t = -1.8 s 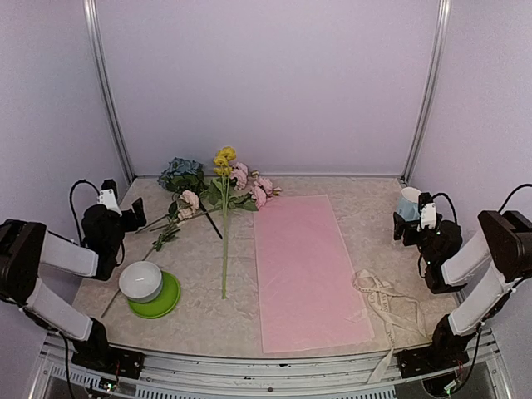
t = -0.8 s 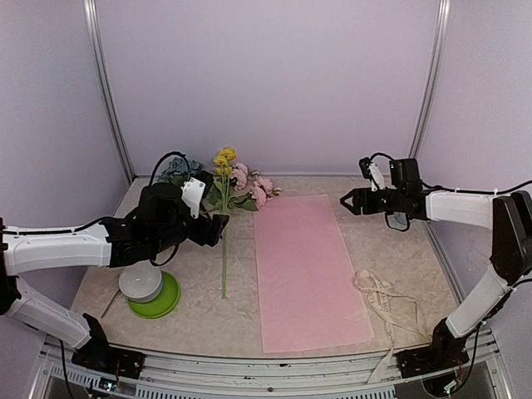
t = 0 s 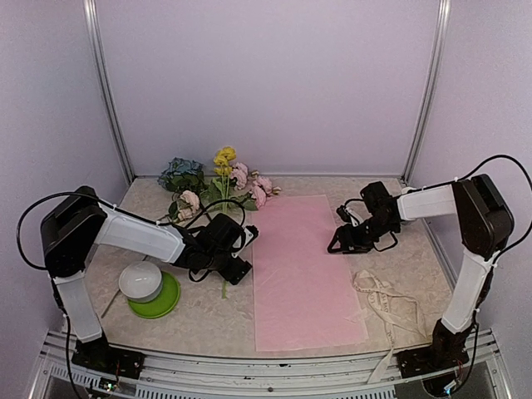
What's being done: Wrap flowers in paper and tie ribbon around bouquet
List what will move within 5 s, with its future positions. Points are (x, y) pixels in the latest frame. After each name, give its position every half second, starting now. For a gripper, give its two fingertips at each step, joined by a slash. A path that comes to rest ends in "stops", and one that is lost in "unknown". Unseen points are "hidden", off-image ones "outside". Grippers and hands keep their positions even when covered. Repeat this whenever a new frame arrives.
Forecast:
pink wrapping paper: (303, 273) (298, 276) (294, 279) (295, 277) (296, 277) (293, 275) (293, 260) (297, 232) (296, 230) (296, 228) (294, 234)
robot's left gripper: (227, 252)/(246, 271) (235, 251)/(254, 269) (236, 252)/(254, 269) (236, 252)/(254, 269) (236, 252)/(254, 269) (231, 254)/(248, 270) (257, 234)/(272, 267) (282, 266)/(291, 311) (296, 282)/(299, 311) (300, 284)/(301, 311) (301, 286)/(301, 286)
robot's right gripper: (328, 250)/(342, 252) (313, 249)/(325, 254) (306, 249)/(314, 254) (304, 235)/(311, 240) (311, 244)/(319, 247) (318, 254)/(318, 254) (316, 216)/(316, 216) (318, 192)/(318, 192) stops

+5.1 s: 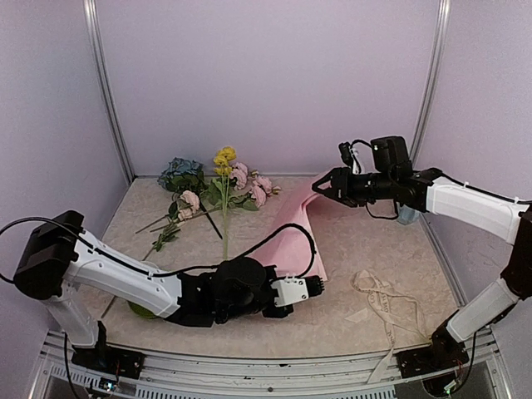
pink wrapping paper: (293, 236) (299, 240) (289, 244) (279, 248) (276, 252) (289, 258) (302, 264) (313, 267) stops
robot's left gripper: (303, 280)/(303, 280) (296, 249)/(296, 249) (243, 207)/(243, 207) (173, 219)/(173, 219) (163, 228)/(163, 228) (171, 234)/(171, 234) (181, 247)/(181, 247) (199, 242)/(199, 242) (186, 236)/(208, 230) (208, 207)/(226, 203) (221, 217)/(235, 214)
robot's right gripper: (313, 187)/(324, 194) (333, 216)/(350, 215) (343, 231)/(362, 235) (351, 221)/(377, 221) (346, 224)/(369, 221) (371, 227)/(396, 222) (346, 214)/(372, 203) (334, 260)/(359, 250) (338, 257)/(362, 246) (328, 236)/(352, 226) (328, 245)/(351, 235)

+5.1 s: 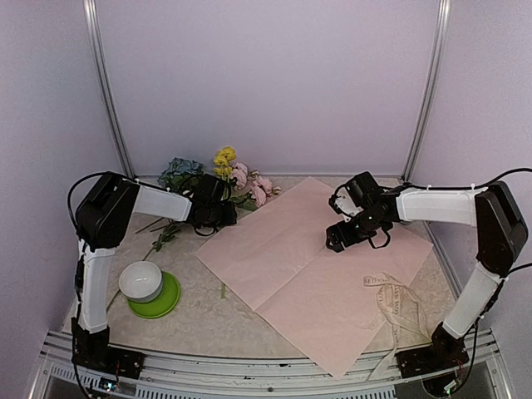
yellow flower stem: (224, 204) (224, 207) (205, 154) (194, 113) (203, 104) (225, 116) (251, 137) (284, 176) (316, 216) (319, 220) (319, 222)
robot's left gripper: (222, 218)/(235, 216) (225, 216)/(226, 216) (207, 158)/(208, 158) (175, 122)/(177, 122) (243, 141)/(244, 141) (259, 148)/(259, 148) (250, 157)/(269, 153) (189, 183)/(219, 175) (170, 195)/(199, 186) (165, 196)/(195, 188) (153, 207)/(170, 203)
robot's right gripper: (328, 245)/(351, 235) (327, 245)/(350, 235) (322, 223)/(345, 214) (310, 196)/(326, 184) (264, 193)/(272, 180) (241, 197)/(245, 189) (255, 193)/(255, 193) (308, 224)/(308, 224) (321, 245)/(322, 245) (319, 244)/(326, 245) (322, 223)/(333, 225)

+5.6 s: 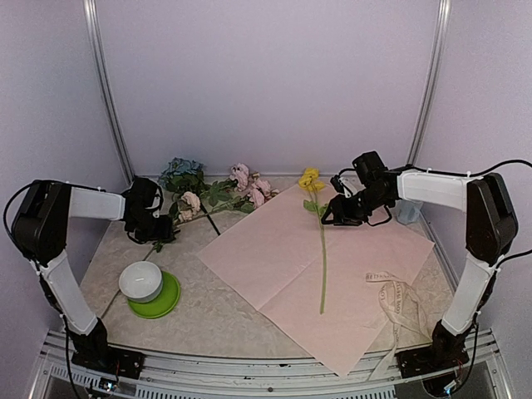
pale peach rose stem: (165, 236) (157, 227) (150, 203) (143, 156) (144, 105) (195, 119) (246, 153) (285, 186) (319, 217) (317, 224) (316, 224)
white bowl: (141, 281) (148, 284) (153, 286) stops
green plate: (154, 295) (162, 298) (166, 300) stops
robot's left gripper: (155, 237)/(173, 236) (162, 238)/(163, 238) (140, 201)/(141, 201) (130, 155)/(131, 155) (134, 102)/(135, 102) (226, 140)/(226, 140) (225, 136)/(230, 134) (188, 161)/(219, 153) (180, 178)/(212, 172) (178, 191)/(207, 187) (191, 214)/(211, 219)
robot's right gripper: (322, 222)/(333, 223) (322, 223)/(333, 224) (323, 224)/(334, 225) (315, 207)/(325, 206) (264, 207)/(271, 197) (225, 208)/(239, 185) (233, 196)/(234, 195) (312, 223)/(312, 223) (319, 243)/(320, 243) (318, 240)/(328, 242) (319, 222)/(329, 224)

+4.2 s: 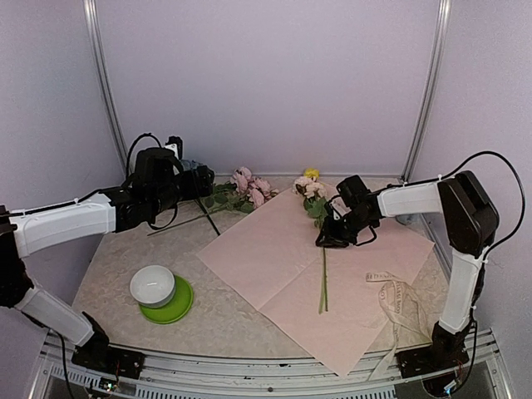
pink rose stem: (234, 204) (234, 204) (232, 204) (224, 206) (215, 209) (212, 208) (201, 197) (227, 142) (262, 108) (277, 110) (321, 128)
pink rose stem: (213, 193) (213, 193) (211, 194) (207, 198) (203, 204) (198, 206) (188, 207) stops
blue hydrangea stem: (188, 185) (188, 185) (187, 186) (194, 187) (204, 189) (198, 190) (186, 188) stops
robot's left gripper: (181, 180)/(212, 174) (182, 197)/(204, 197) (190, 214)/(210, 219) (199, 221)/(202, 222) (195, 224)/(198, 225) (192, 229)/(197, 231) (192, 218)/(193, 218) (207, 166)/(208, 166) (254, 160)/(254, 161) (272, 173)/(272, 174) (237, 160)/(263, 170)
robot's right gripper: (318, 243)/(324, 245) (318, 231)/(329, 233) (320, 225)/(330, 226) (321, 227)/(331, 228) (320, 228)/(331, 229) (320, 226)/(331, 227) (320, 226)/(331, 227) (309, 198)/(319, 197) (265, 155)/(270, 146) (261, 144)/(261, 143) (316, 147)/(317, 147)

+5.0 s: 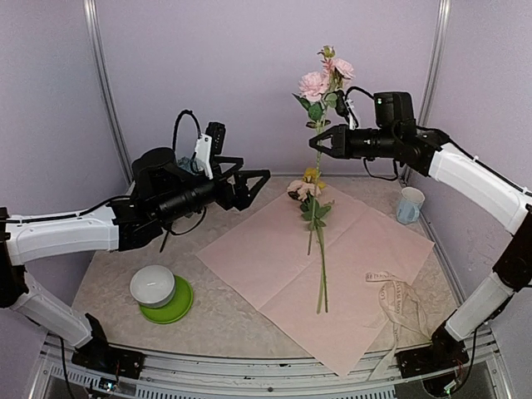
pink rose stem: (320, 125) (332, 206) (332, 222) (332, 229) stops
pink rose stem: (185, 208) (185, 208) (185, 208) (185, 208) (188, 210) (193, 214) (193, 214) (192, 214) (189, 211) (188, 191) (213, 136)
blue hydrangea stem: (184, 188) (184, 188) (184, 188) (184, 188) (184, 188) (184, 188) (184, 188) (185, 188) (183, 188) (172, 188) (172, 188)
robot's left gripper: (242, 161)/(268, 173) (197, 173)/(225, 172) (185, 192)/(213, 190) (158, 210)/(174, 208) (141, 220)/(163, 218) (150, 228)/(167, 225) (169, 210)/(184, 212) (180, 221)/(189, 223) (183, 218)/(184, 218) (179, 197)/(180, 197) (184, 123)/(185, 123)
robot's right gripper: (310, 144)/(311, 144) (330, 212)/(331, 213) (324, 221)/(332, 223) (328, 216)/(336, 217) (329, 217)/(337, 219) (330, 219)/(338, 220) (331, 220)/(339, 221) (331, 221)/(340, 222) (330, 221)/(340, 223) (331, 222)/(341, 223) (295, 176)/(304, 170)

